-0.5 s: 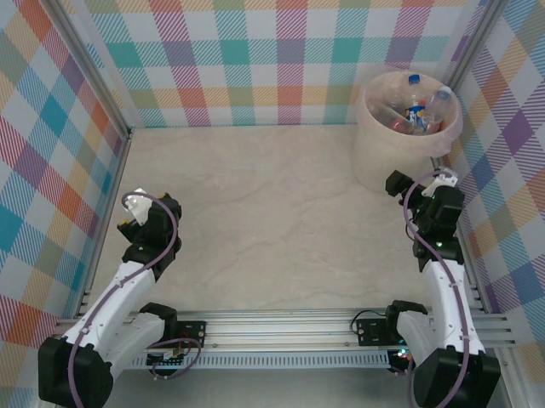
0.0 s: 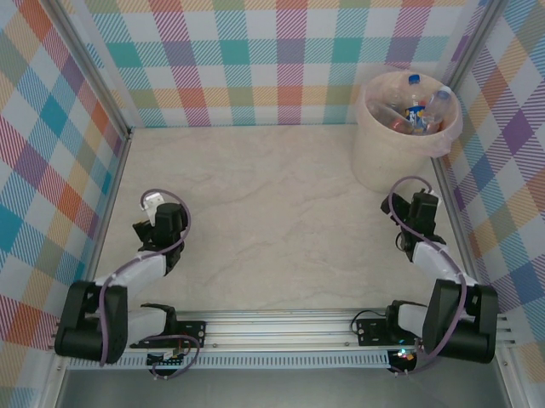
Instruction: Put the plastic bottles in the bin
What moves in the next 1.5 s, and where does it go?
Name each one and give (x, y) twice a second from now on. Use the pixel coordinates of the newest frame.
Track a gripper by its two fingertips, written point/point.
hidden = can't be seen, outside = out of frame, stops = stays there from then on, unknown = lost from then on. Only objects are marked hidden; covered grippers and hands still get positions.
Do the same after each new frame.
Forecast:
robot's left gripper: (143, 221)/(172, 208) (166, 209)/(195, 203) (164, 205)/(193, 199) (164, 205)/(193, 199)
robot's right gripper: (392, 200)/(416, 217) (375, 197)/(402, 205) (358, 205)/(386, 205) (358, 193)/(386, 192)

